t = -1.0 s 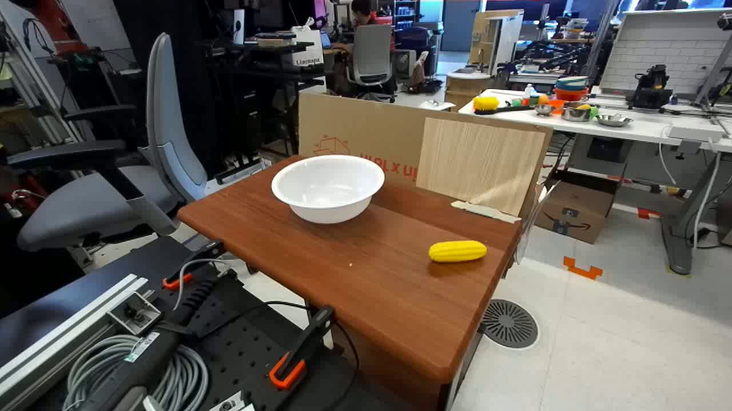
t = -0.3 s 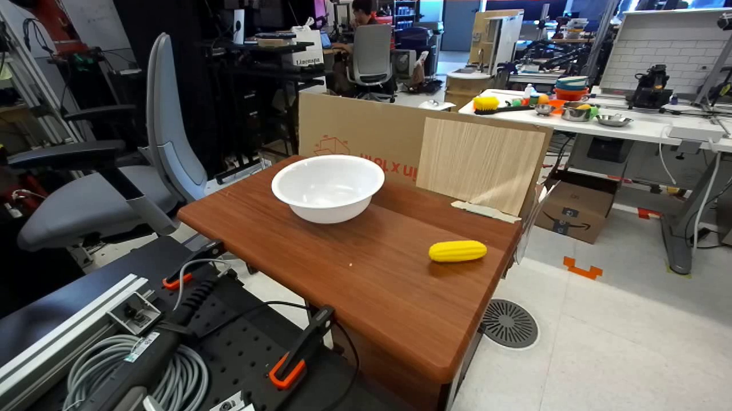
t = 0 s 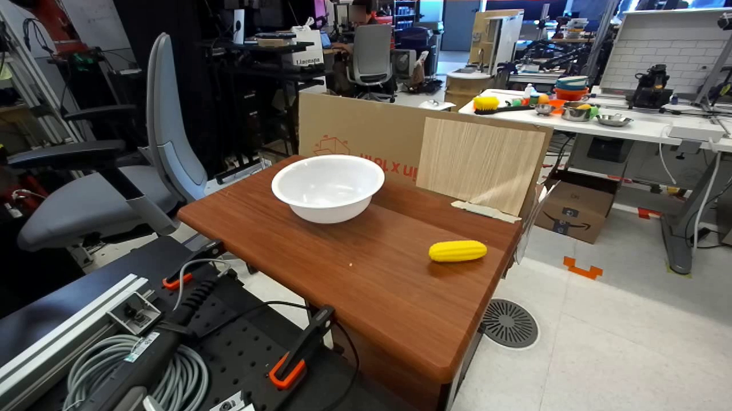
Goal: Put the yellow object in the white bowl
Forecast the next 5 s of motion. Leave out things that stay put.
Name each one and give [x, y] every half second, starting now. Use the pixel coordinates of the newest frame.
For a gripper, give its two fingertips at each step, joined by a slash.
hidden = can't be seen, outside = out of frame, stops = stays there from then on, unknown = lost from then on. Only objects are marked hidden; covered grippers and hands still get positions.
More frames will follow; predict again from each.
yellow toy corn cob: [457, 251] [457, 251] [457, 251] [457, 251] [457, 251] [457, 251] [457, 251] [457, 251] [457, 251] [453, 239] [425, 202]
gripper: outside outside [500, 32]/outside [470, 93]/[440, 58] [520, 193]/[504, 156] [501, 222]/[491, 190] [475, 225]/[465, 198] [484, 252]/[471, 225] [471, 267]/[457, 240] [469, 261]/[462, 248] [449, 214]/[443, 205]

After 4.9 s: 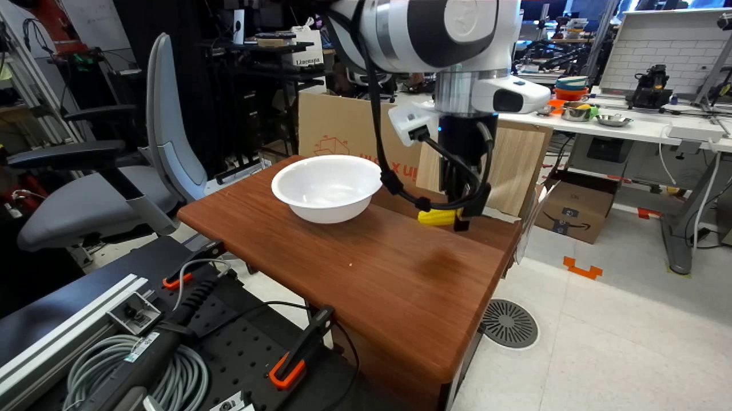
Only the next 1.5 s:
yellow toy corn cob: [445, 216] [369, 163] [332, 155] [323, 179]
gripper: [461, 233]/[455, 225] [389, 177]/[382, 170] [342, 164]/[334, 157] [334, 178]/[327, 172]

